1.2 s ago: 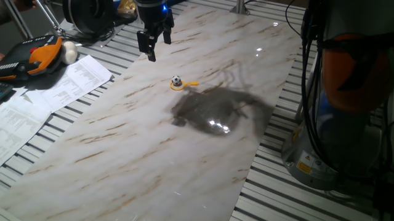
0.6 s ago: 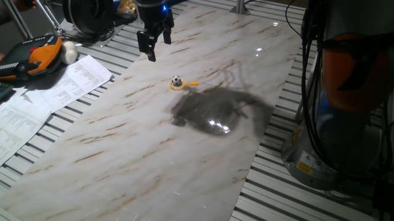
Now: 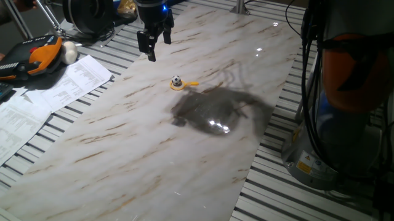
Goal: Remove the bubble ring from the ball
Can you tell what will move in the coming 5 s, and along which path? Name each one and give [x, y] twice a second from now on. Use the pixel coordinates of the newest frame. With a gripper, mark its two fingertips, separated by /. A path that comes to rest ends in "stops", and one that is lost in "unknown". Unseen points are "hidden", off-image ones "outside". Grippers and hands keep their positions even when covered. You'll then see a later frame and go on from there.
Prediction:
black two-finger robot gripper: [153, 60]/[167, 43] [153, 60]/[167, 44] [156, 58]/[167, 47] [162, 55]/[167, 49] [170, 53]/[171, 49] [174, 54]/[176, 50] [174, 54]/[176, 49] [172, 53]/[174, 49] stops

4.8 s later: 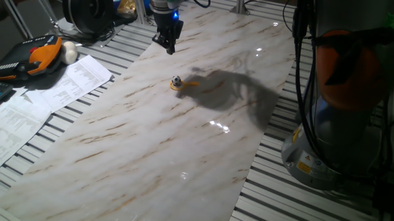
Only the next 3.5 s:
black two-finger robot gripper: [170, 55]/[172, 50] [171, 54]/[173, 50] [176, 55]/[178, 51] [181, 62]/[184, 57] [182, 74]/[187, 68] [182, 79]/[188, 71] [183, 80]/[189, 72] [185, 82]/[191, 74]

